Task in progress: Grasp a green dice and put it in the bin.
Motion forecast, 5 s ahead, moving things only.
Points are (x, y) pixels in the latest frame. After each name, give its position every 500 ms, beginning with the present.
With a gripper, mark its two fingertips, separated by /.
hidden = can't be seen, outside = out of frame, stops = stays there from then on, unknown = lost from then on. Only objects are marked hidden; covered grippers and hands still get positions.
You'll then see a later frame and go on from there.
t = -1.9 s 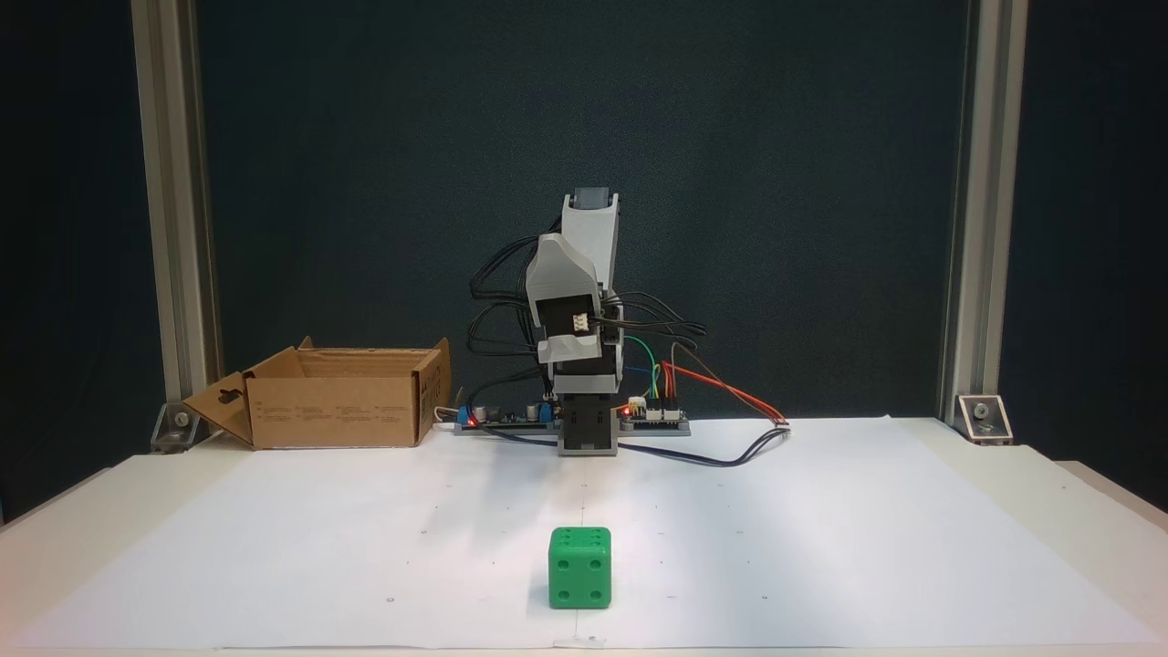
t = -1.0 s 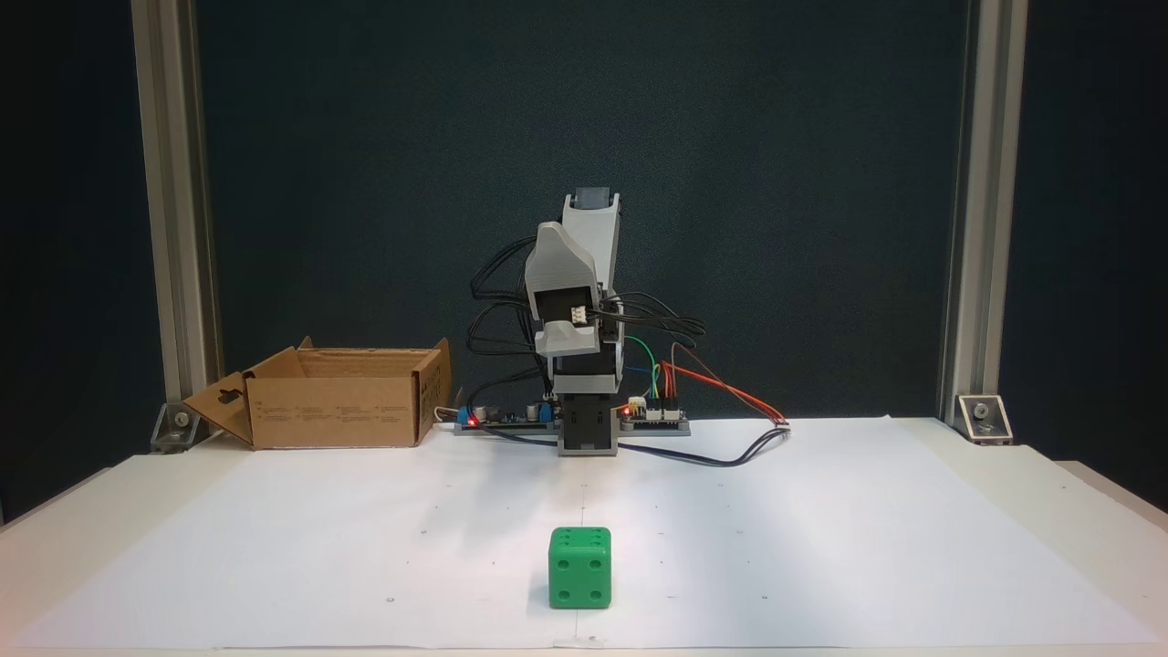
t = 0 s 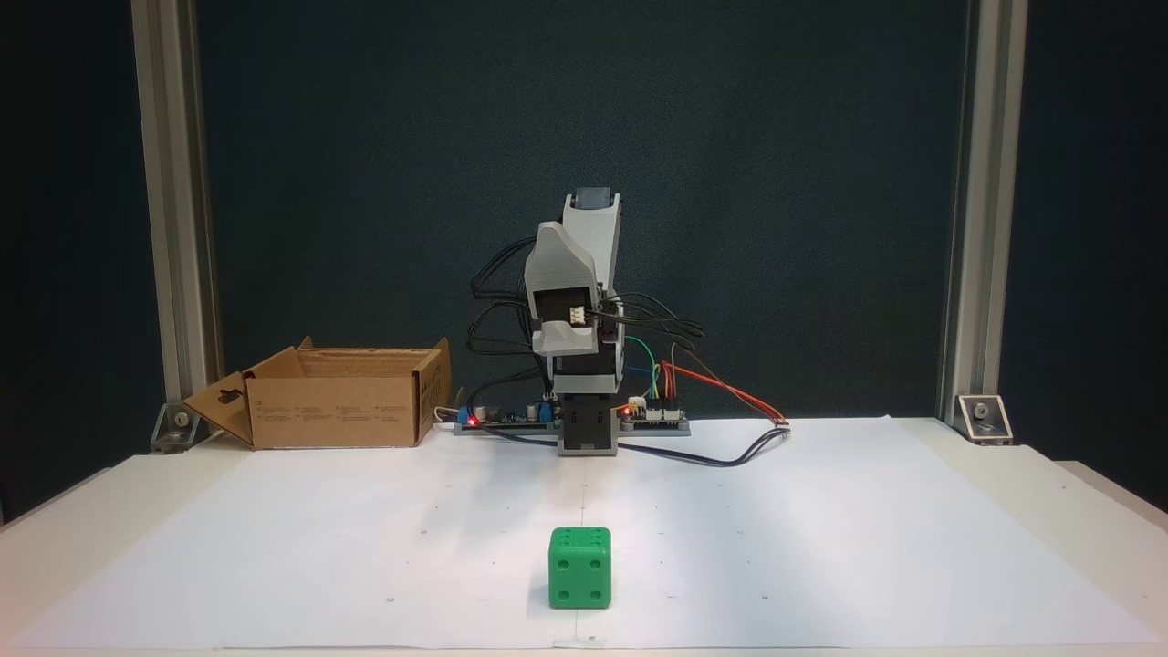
gripper: (566, 184)/(567, 247) (571, 196)/(573, 274) (584, 157)/(588, 247) (575, 227)/(581, 291) (599, 247)/(602, 313) (606, 328)/(607, 375) (604, 446)/(608, 466) (602, 484)/(606, 495) (583, 497)/(592, 508) (582, 547)/(591, 551) (583, 589)/(592, 584)

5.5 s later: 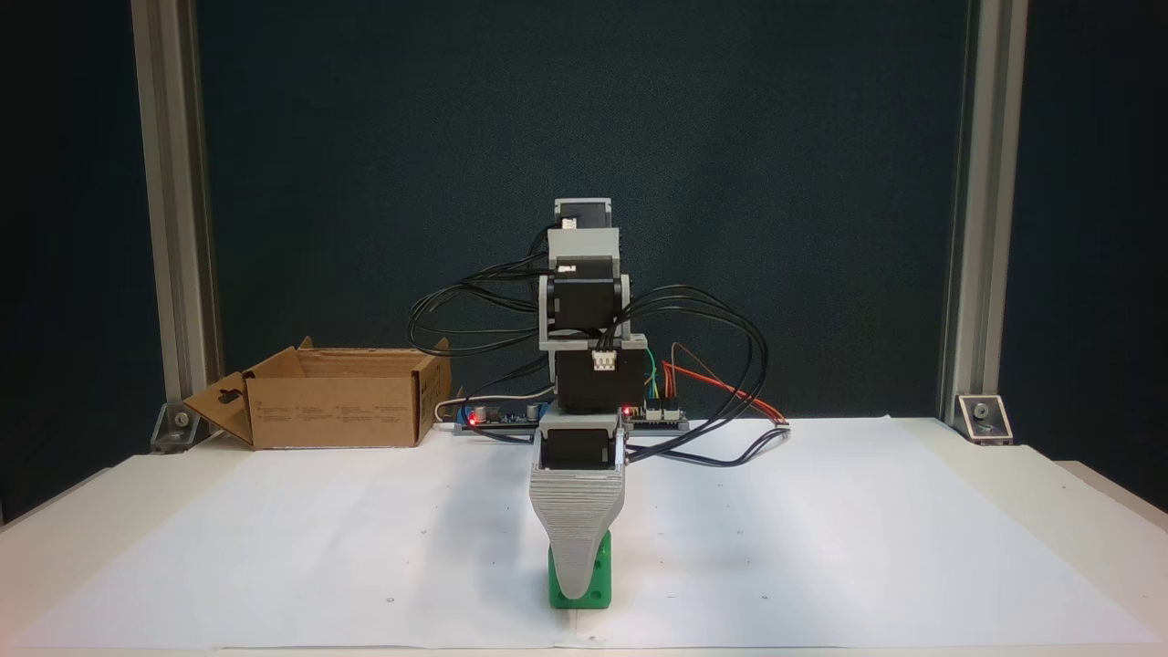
green dice: (580, 568) (580, 568) (580, 568) (580, 568) (571, 558) (516, 279) (410, 283) hidden hidden hidden hidden
gripper: (584, 620)/(592, 610) (586, 638)/(594, 624) (576, 641)/(586, 626) (577, 643)/(586, 629) (567, 644)/(574, 635) (500, 279)/(514, 304) (252, 262)/(284, 282) (321, 348)/(348, 354) (292, 346)/(318, 356) (228, 314)/(285, 343) (221, 108)/(258, 185)

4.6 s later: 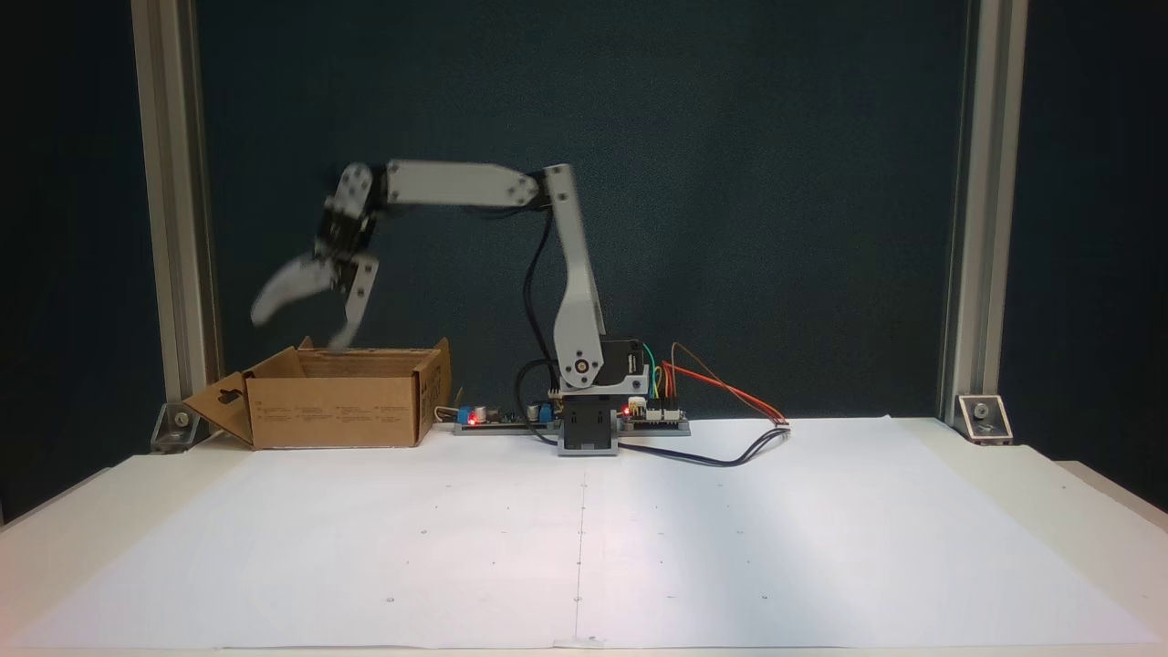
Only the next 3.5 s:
gripper: (208, 290)/(265, 322) (263, 92)/(293, 177) (588, 92)/(585, 186) (585, 64)/(582, 163) (585, 151)/(582, 240) (587, 193)/(584, 270) (588, 183)/(585, 247) (588, 186)/(585, 250)

